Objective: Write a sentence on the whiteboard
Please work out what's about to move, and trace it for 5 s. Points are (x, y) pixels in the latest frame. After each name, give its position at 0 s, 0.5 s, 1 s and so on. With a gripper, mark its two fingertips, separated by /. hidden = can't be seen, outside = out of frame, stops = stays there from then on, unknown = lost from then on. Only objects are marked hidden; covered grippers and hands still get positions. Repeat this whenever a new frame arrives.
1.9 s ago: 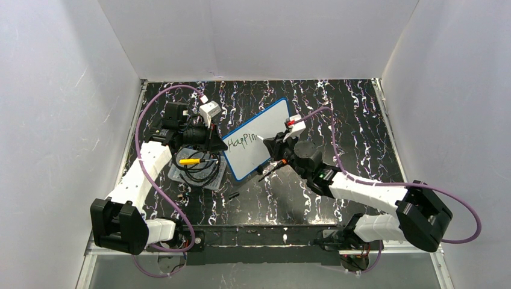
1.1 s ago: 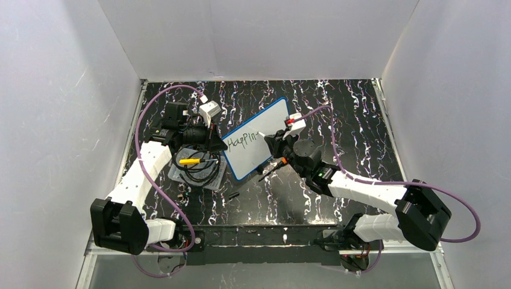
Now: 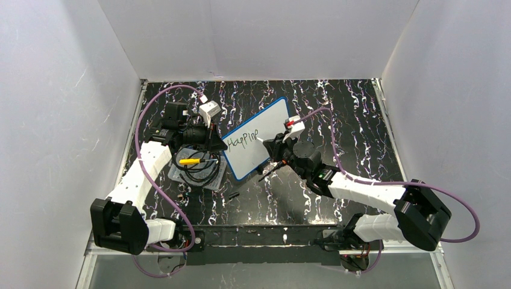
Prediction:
white marker pen: (265, 143) (271, 138) (270, 137) (269, 136) (268, 139) (272, 140) (271, 144) (275, 138) (273, 132) (272, 133) (273, 138)
robot's right gripper: (265, 141)/(267, 140) (271, 138)/(273, 137) (270, 134)/(273, 134) (269, 133)/(271, 133) (268, 137)/(270, 136) (272, 138)/(275, 137) (271, 142)/(273, 142) (276, 137)/(278, 136) (273, 129)/(275, 129) (272, 130)/(274, 129) (273, 135)/(275, 135)

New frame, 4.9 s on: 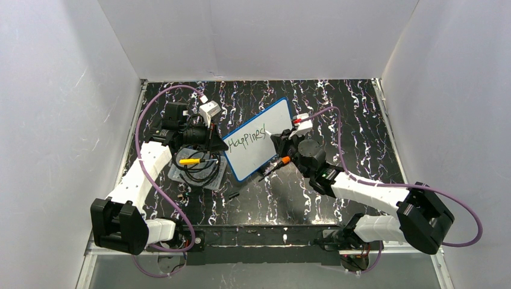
white marker pen: (272, 137) (278, 139) (279, 143) (279, 144) (280, 140) (275, 138) (275, 138) (277, 144) (280, 143) (295, 135) (303, 135)
robot's left gripper: (229, 148)/(229, 148) (229, 148)/(229, 148) (229, 148)/(229, 148) (229, 148)/(229, 148) (229, 147)/(229, 148) (228, 148)/(228, 148) (228, 149)/(228, 149) (228, 149)/(228, 149) (226, 146)/(230, 150) (219, 130)/(232, 140) (232, 118)/(248, 129)
robot's right gripper: (273, 135)/(275, 135) (278, 136)/(280, 136) (278, 140)/(281, 140) (279, 142)/(281, 141) (278, 139)/(281, 139) (275, 137)/(278, 136) (276, 136)/(278, 136) (277, 141)/(279, 140) (279, 142)/(281, 141) (292, 134)/(295, 133) (304, 133)/(307, 132)

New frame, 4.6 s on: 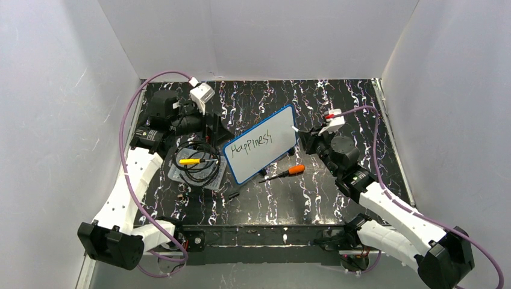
white marker pen: (300, 133) (304, 135) (296, 138) (289, 136) (288, 133) (290, 133) (292, 132) stops
robot's left gripper: (220, 124)/(234, 135) (239, 119)/(254, 130) (257, 121)/(268, 130) (259, 126)/(263, 130) (262, 131)/(264, 132) stops
robot's right gripper: (299, 131)/(301, 131) (304, 133)/(307, 133) (294, 136)/(296, 135) (290, 133)/(292, 133) (288, 132)/(291, 131) (288, 131)/(291, 130) (289, 135)/(291, 134) (292, 130)/(294, 130) stops

